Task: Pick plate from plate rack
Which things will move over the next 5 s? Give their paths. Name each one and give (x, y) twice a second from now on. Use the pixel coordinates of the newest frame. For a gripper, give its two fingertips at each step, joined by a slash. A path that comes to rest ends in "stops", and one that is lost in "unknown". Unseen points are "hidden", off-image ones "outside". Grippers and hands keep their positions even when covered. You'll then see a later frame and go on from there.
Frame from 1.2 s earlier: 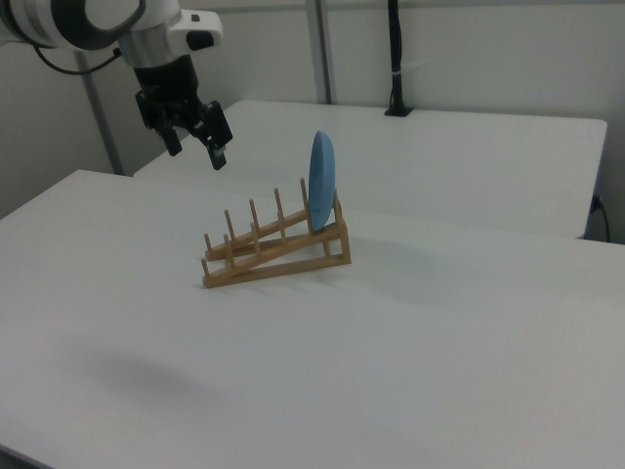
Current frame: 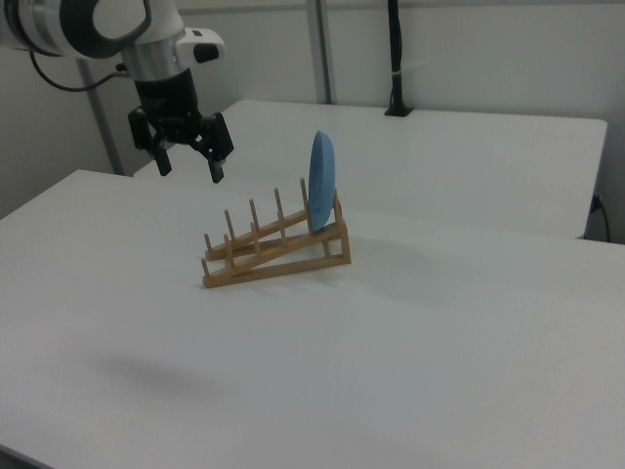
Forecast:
blue plate: (321, 181) (321, 181) (321, 181) (323, 180) (325, 179) (328, 178) (328, 178) (329, 177) (330, 173) (338, 150) (336, 132)
wooden plate rack: (279, 242) (279, 242) (279, 242) (281, 242) (283, 241) (286, 240) (287, 239) (287, 239) (289, 238) (292, 233) (295, 229)
gripper: (218, 180)/(170, 174) (253, 177)/(200, 177) (318, 155)/(275, 150) (337, 162)/(300, 152) (339, 163)/(316, 155) (332, 159)/(331, 159) (335, 163)/(330, 162) (350, 172)/(317, 166) (354, 173)/(329, 168) (349, 166)/(345, 165) (355, 130)/(352, 129)

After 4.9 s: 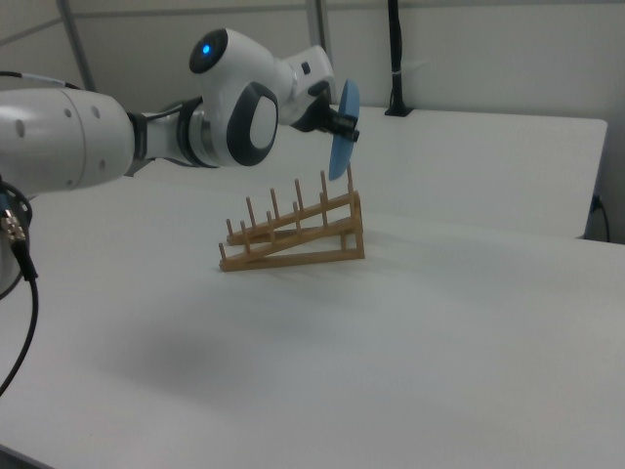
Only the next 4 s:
blue plate: (344, 130) (284, 150) (249, 204) (226, 275) (204, 345) (202, 349) stops
gripper: (357, 138)/(353, 137) (317, 140)/(313, 139) (246, 227)/(242, 225) (238, 308)/(233, 306) (252, 354)/(248, 352) (257, 357)/(243, 349) (276, 273)/(234, 246) (198, 175)/(168, 146) (221, 168)/(181, 154)

